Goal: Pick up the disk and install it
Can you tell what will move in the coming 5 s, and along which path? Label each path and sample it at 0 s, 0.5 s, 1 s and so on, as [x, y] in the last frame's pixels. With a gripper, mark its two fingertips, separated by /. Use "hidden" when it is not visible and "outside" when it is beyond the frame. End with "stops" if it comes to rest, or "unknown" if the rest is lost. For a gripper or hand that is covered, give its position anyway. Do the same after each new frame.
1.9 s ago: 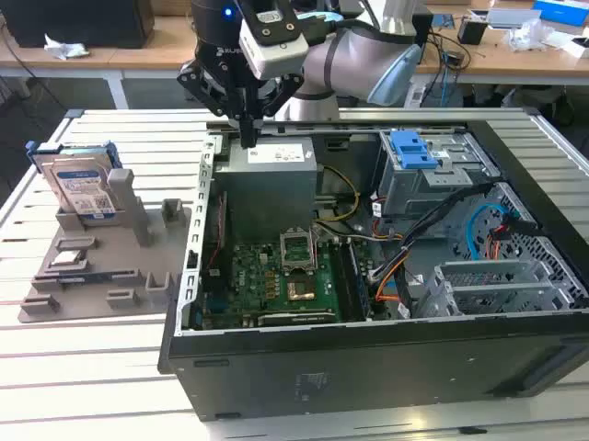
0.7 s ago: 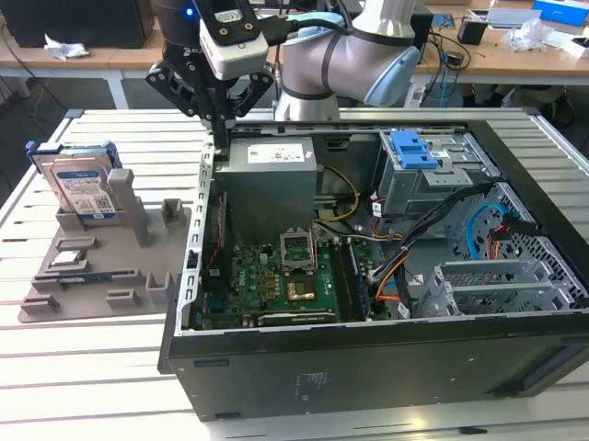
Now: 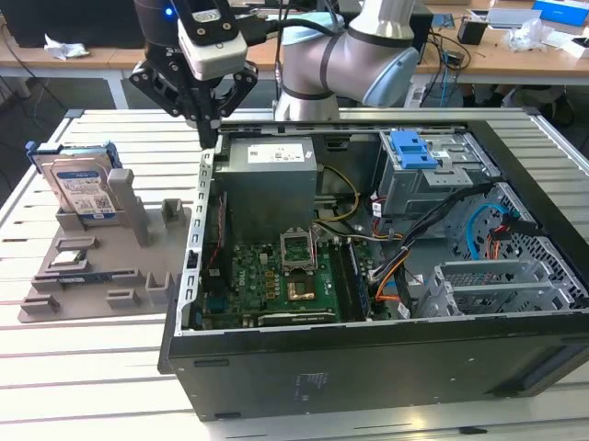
gripper: [208, 145]/[207, 145] [200, 145]/[199, 145] [193, 145]/[192, 145] [183, 145]/[183, 145] [175, 145]/[174, 145] [168, 146]/[167, 146] [161, 146]/[161, 146] [153, 146]/[152, 146] [143, 146]/[143, 146] [134, 146]/[134, 146] [125, 146]/[124, 146]

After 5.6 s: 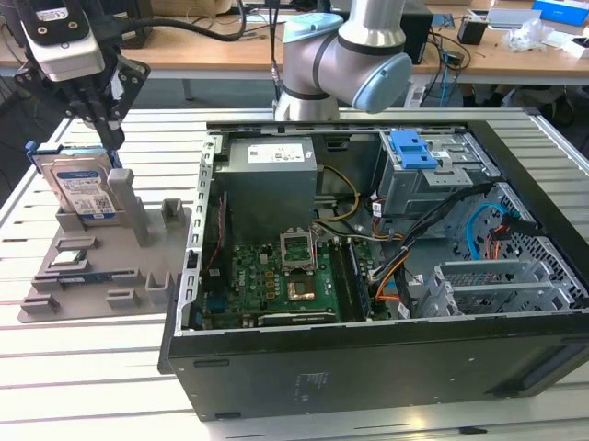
gripper: [113, 146]/[113, 146] [105, 146]/[104, 146] [92, 146]/[92, 146] [75, 146]/[74, 146] [63, 147]/[63, 146] [53, 147]/[53, 147] [44, 147]/[44, 147] [34, 147]/[34, 147] [25, 147]/[24, 147] [17, 146]/[17, 145] [11, 145]/[11, 145]

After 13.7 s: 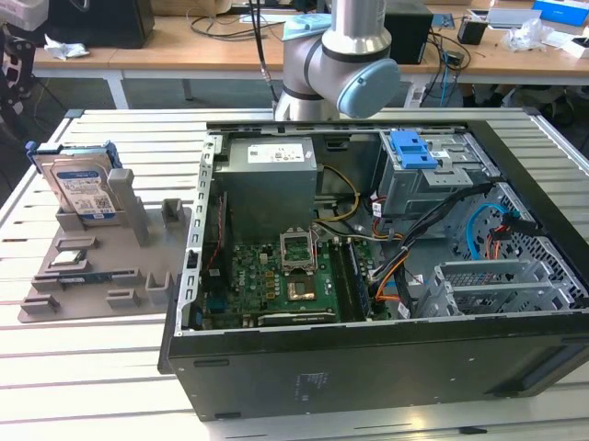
gripper: [18, 136]/[18, 136] [18, 136]/[18, 136] [18, 136]/[17, 136] [18, 136]/[17, 136] [17, 136]/[17, 136] [17, 136]/[17, 136] [17, 136]/[16, 136] [17, 136]/[16, 136] [20, 131]/[13, 141] [23, 126]/[8, 144] [24, 123]/[7, 145]

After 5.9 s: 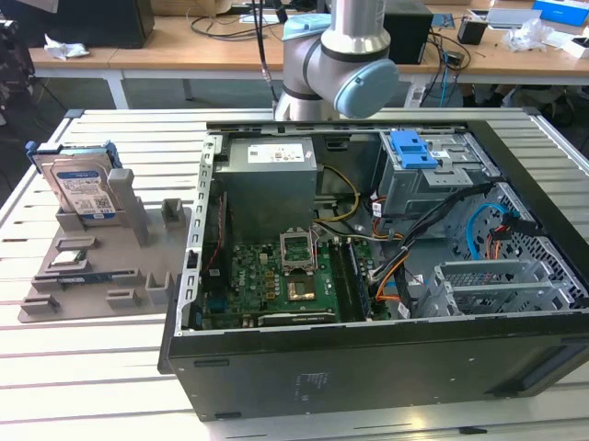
gripper: [30, 118]/[13, 139] [33, 120]/[16, 140] [38, 126]/[22, 147] [44, 130]/[29, 150] [50, 134]/[36, 154] [55, 138]/[41, 157] [59, 143]/[46, 163] [61, 148]/[49, 168] [65, 157]/[53, 176] [67, 160]/[57, 179] [68, 163]/[58, 182]

